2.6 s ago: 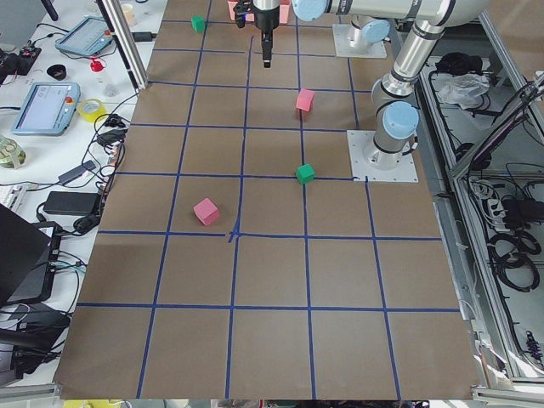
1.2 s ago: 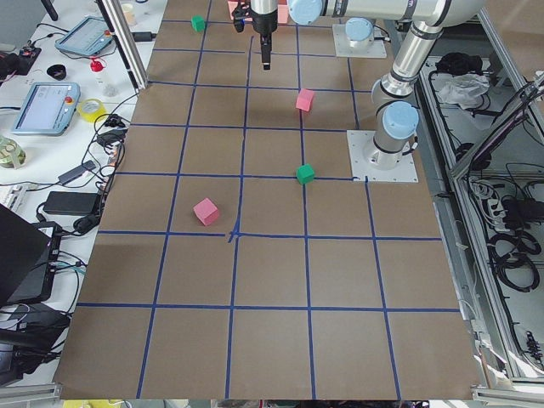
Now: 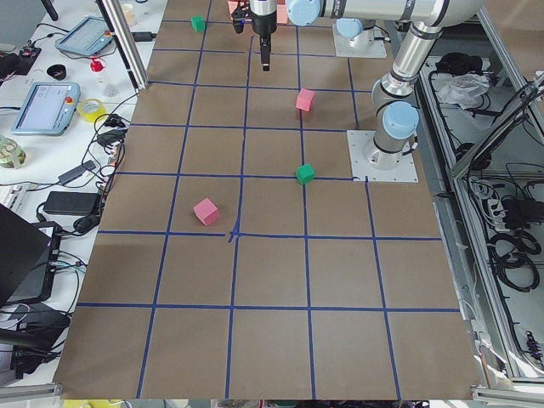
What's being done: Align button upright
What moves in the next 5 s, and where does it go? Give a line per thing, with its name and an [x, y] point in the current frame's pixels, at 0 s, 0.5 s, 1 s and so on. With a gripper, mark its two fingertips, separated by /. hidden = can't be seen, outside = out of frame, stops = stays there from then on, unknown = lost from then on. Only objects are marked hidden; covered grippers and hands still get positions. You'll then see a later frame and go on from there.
robot's left gripper: [267, 72]/[267, 55] [266, 71]/[266, 54] [263, 71]/[263, 54] [264, 71]/[263, 54] [264, 71]/[264, 55] [264, 72]/[264, 55] [264, 72]/[264, 55] [264, 72]/[264, 55] [263, 72]/[263, 56] [257, 75]/[257, 58] [255, 75]/[255, 58]
robot's right gripper: outside outside outside outside [259, 3]/outside [259, 4]/outside [259, 6]/outside [259, 8]/outside [260, 9]/[262, 2] [262, 8]/[262, 4] [261, 1]/outside

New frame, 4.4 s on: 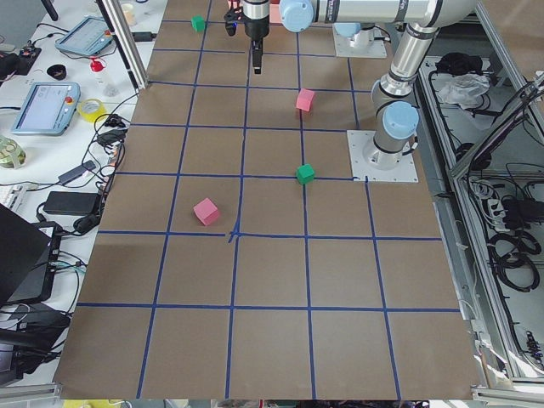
yellow-capped push button: hidden hidden hidden hidden hidden [242, 48] [244, 55] [246, 70] [248, 83] stops
robot's right gripper: [261, 9]/[262, 5] [262, 4]/outside outside outside [242, 8]/[242, 3] [239, 38]/[240, 33] [239, 64]/[241, 59] [243, 80]/[244, 75] [245, 88]/[246, 83] stops

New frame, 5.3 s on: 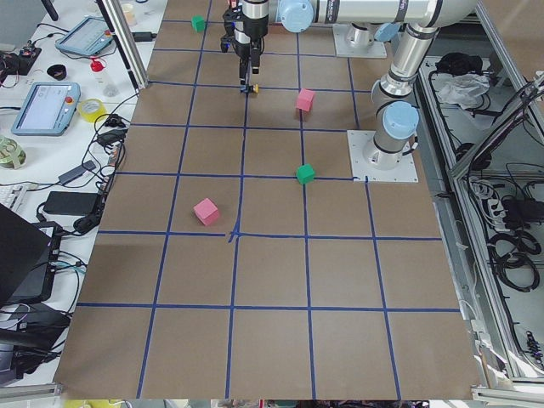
robot's left gripper: [256, 74]/[256, 57] [256, 74]/[256, 57] [256, 74]/[256, 57] [256, 74]/[257, 57] [256, 74]/[256, 57] [256, 74]/[256, 57] [255, 75]/[255, 58] [255, 75]/[255, 58] [253, 76]/[253, 59] [246, 79]/[245, 62] [228, 90]/[228, 74]
robot's right gripper: [244, 84]/[246, 73] [246, 53]/[248, 42] [253, 15]/[255, 4] outside outside stops

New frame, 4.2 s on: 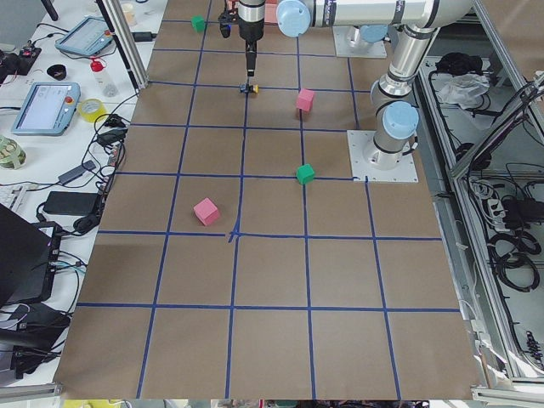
yellow-capped push button: [249, 88] [249, 88] [249, 88] [249, 88] [249, 88] [249, 88] [249, 88] [244, 86] [233, 79] hidden hidden
robot's left gripper: [250, 77]/[250, 60] [237, 85]/[237, 68] [224, 87]/[223, 71] [236, 80]/[236, 65] [248, 85]/[249, 70] [253, 90]/[254, 76] [252, 95]/[253, 82] [251, 92]/[251, 87] [237, 84]/[237, 79] [238, 78]/[236, 73] [248, 68]/[242, 65]

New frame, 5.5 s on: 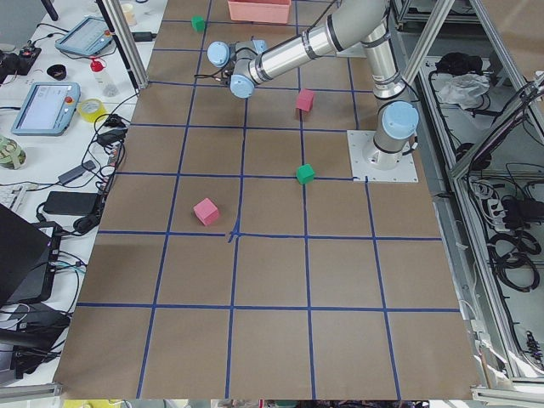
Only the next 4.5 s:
robot's left gripper: [251, 72]/[245, 70] [254, 74]/[248, 72] [252, 78]/[246, 76] [253, 78]/[237, 72] [246, 57]/[229, 47] [249, 50]/[238, 32] [250, 66]/[250, 49] stops

